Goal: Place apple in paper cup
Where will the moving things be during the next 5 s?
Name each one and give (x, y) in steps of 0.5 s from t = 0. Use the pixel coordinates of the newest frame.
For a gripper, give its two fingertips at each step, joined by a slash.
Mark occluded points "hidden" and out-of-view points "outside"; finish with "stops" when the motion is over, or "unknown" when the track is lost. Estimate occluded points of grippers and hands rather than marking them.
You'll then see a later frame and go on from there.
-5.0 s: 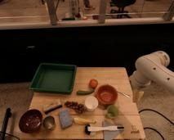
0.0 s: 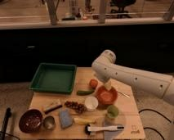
robot's right gripper: (109, 90)/(96, 77) (108, 89)/(95, 77) (108, 88)/(94, 77) (107, 87)/(93, 77) (106, 87)/(92, 77) (106, 86)/(91, 77) (103, 85)/(88, 77) (102, 83)/(87, 77) (101, 82)/(84, 77) (99, 82)/(83, 78) (97, 83)/(81, 80)

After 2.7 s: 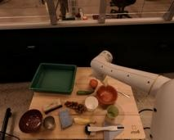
robot's right gripper: (105, 86)/(90, 77) (103, 84)/(88, 77) (102, 82)/(86, 77) (100, 82)/(83, 78) (98, 83)/(82, 79) (96, 84)/(80, 80) (96, 84)/(81, 81) (97, 85)/(82, 81) (94, 86)/(86, 83) (91, 84)/(90, 83) (94, 80)/(93, 79)

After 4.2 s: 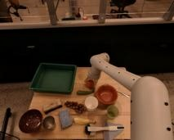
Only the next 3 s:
red apple: (90, 84) (91, 83) (92, 83) (94, 83) (95, 83) (97, 83) (98, 82)
robot's right gripper: (92, 85)/(88, 84) (92, 82)/(91, 82) (95, 79)/(94, 78) (98, 77)/(97, 77) (99, 78)/(98, 78) (98, 79)/(97, 79) (96, 81)/(95, 81)

